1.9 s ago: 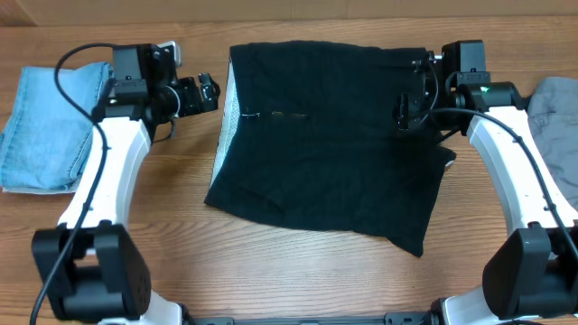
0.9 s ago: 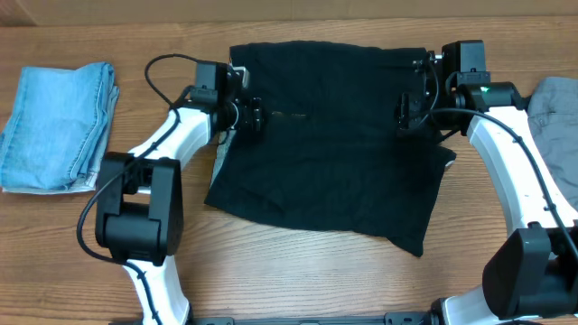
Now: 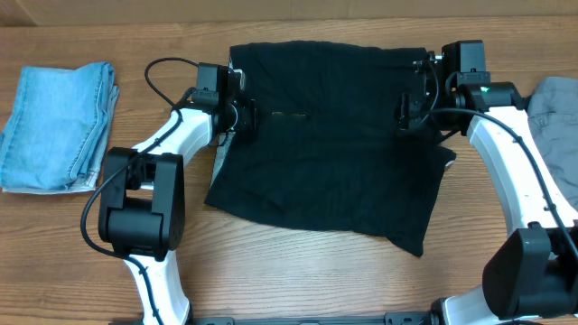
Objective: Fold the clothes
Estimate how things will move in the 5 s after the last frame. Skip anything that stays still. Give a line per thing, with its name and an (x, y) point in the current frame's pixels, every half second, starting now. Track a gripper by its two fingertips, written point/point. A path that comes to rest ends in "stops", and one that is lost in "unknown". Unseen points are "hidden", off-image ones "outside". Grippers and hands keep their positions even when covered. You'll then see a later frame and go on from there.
robot's left gripper: (238, 118)/(259, 117) (250, 116)/(250, 116) (248, 111)/(252, 111) (237, 113)/(258, 111) (244, 114)/(259, 113) (251, 115)/(251, 115) (242, 115)/(242, 115) (227, 116)/(228, 116) (187, 76)/(226, 71) (99, 71)/(156, 58) (84, 90)/(152, 76)
robot's right gripper: (394, 116)/(423, 114) (394, 116)/(422, 114) (394, 116)/(422, 114) (394, 116)/(423, 114) (394, 116)/(423, 114) (394, 116)/(423, 114) (394, 116)/(423, 114) (397, 115)/(425, 113) (397, 95)/(429, 94) (407, 107)/(441, 112) (431, 84)/(468, 93)

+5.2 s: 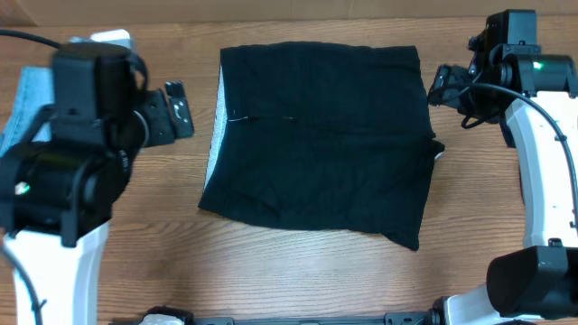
robot's left gripper: (109, 108)/(177, 97) (217, 107)/(254, 109) (235, 122)/(255, 125) (238, 124)/(245, 125) (234, 149)/(239, 150) (234, 128)/(235, 128) (221, 153)/(239, 152) (197, 178)/(237, 172) (220, 192)/(220, 192) (206, 198)/(232, 194) (219, 210)/(219, 210)
robot's right gripper: (429, 97)/(468, 106) (425, 119)/(468, 134) (415, 157)/(429, 163) (417, 163)/(422, 165) (427, 175)/(431, 176) (426, 158)/(441, 162) (401, 184)/(434, 198) (389, 216)/(421, 234) (396, 230)/(406, 236) (400, 233)/(401, 233) (400, 232)/(401, 232)

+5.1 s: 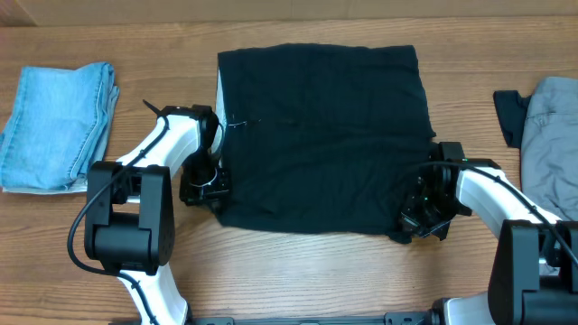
black shorts: (322, 140) (322, 135) (320, 118) (319, 104) (320, 96) stops
robot's left gripper: (218, 212)/(219, 212) (219, 202)/(219, 202) (215, 164)/(215, 164) (212, 126)/(212, 126) (212, 95)/(212, 95) (214, 87)/(221, 85) (210, 81)/(218, 79) (202, 38)/(214, 37) (229, 73)/(229, 73) (235, 69)/(235, 69) (239, 78)/(240, 78)
robot's right gripper: (400, 232)/(401, 233) (408, 210)/(409, 210) (419, 164)/(420, 164) (422, 115)/(423, 116) (415, 86)/(416, 86) (412, 77)/(412, 77) (396, 80)/(410, 83) (389, 64)/(415, 66) (409, 70)/(418, 69) (396, 100)/(397, 100) (390, 89)/(390, 89)

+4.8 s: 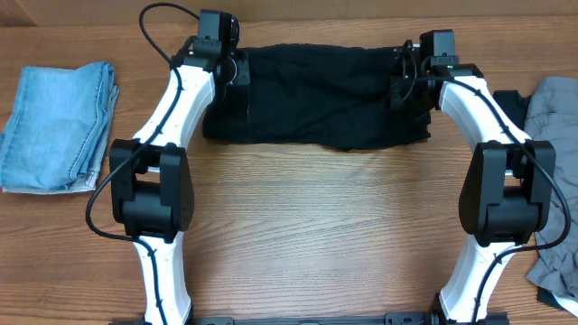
robot's left gripper: (238, 71)/(238, 71) (240, 79)/(240, 79) (238, 75)/(238, 75) (244, 53)/(244, 53) (297, 59)/(297, 59) (299, 78)/(299, 78) (276, 75)/(276, 75) (242, 59)/(242, 59) (247, 65)/(248, 64) (253, 75)/(255, 75) (250, 75)/(254, 75)
robot's right gripper: (390, 97)/(390, 97) (384, 75)/(384, 75) (413, 79)/(416, 79) (394, 48)/(394, 48) (362, 67)/(362, 67) (360, 70)/(360, 70) (375, 71)/(375, 71) (406, 63)/(421, 61) (401, 77)/(427, 77) (404, 104)/(430, 102) (415, 133)/(415, 133)

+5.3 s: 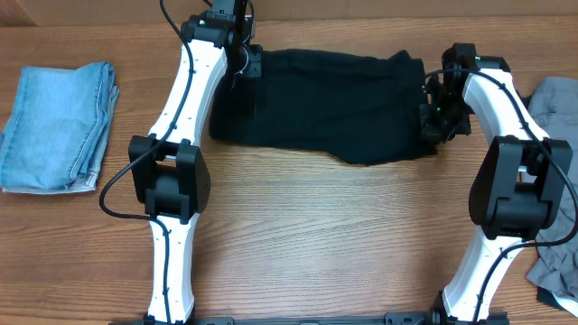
robot's left gripper: (249, 75)/(253, 75) (250, 71)/(250, 71) (307, 71)/(307, 71) (304, 79)/(304, 79) (269, 68)/(271, 68) (238, 33)/(281, 35) (230, 56)/(272, 56) (232, 67)/(272, 67) stops
robot's right gripper: (428, 141)/(429, 141) (418, 92)/(447, 93) (382, 75)/(382, 75) (374, 85)/(374, 85) (398, 63)/(412, 64) (462, 72)/(485, 83) (427, 129)/(451, 146) (411, 157)/(415, 162) (415, 149)/(430, 160) (421, 153)/(423, 155) (428, 117)/(428, 118)

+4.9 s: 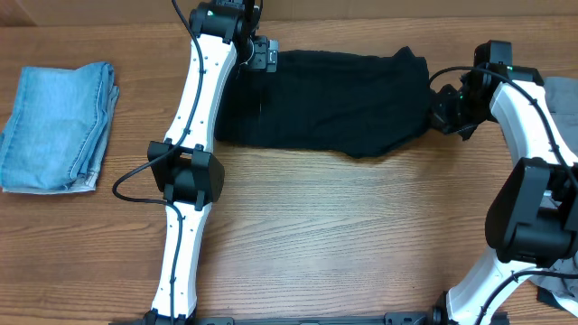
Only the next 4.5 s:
black shorts: (327, 101) (326, 99) (329, 101) (327, 101) (325, 100) (324, 99) (318, 99) (306, 102) (311, 103) (327, 99)
robot's left gripper: (233, 66)/(271, 66) (234, 67)/(270, 67) (239, 65)/(279, 64) (242, 65)/(281, 64) (240, 67)/(279, 66) (250, 67)/(275, 66) (232, 65)/(258, 60) (232, 65)/(258, 60) (230, 70)/(241, 68) (234, 72)/(246, 69)
robot's right gripper: (427, 123)/(428, 124) (411, 107)/(415, 110) (415, 114)/(456, 128) (411, 111)/(446, 119) (405, 112)/(408, 113) (421, 91)/(422, 91) (360, 109)/(360, 109) (328, 119)/(328, 118) (393, 98)/(393, 98) (428, 91)/(428, 91)

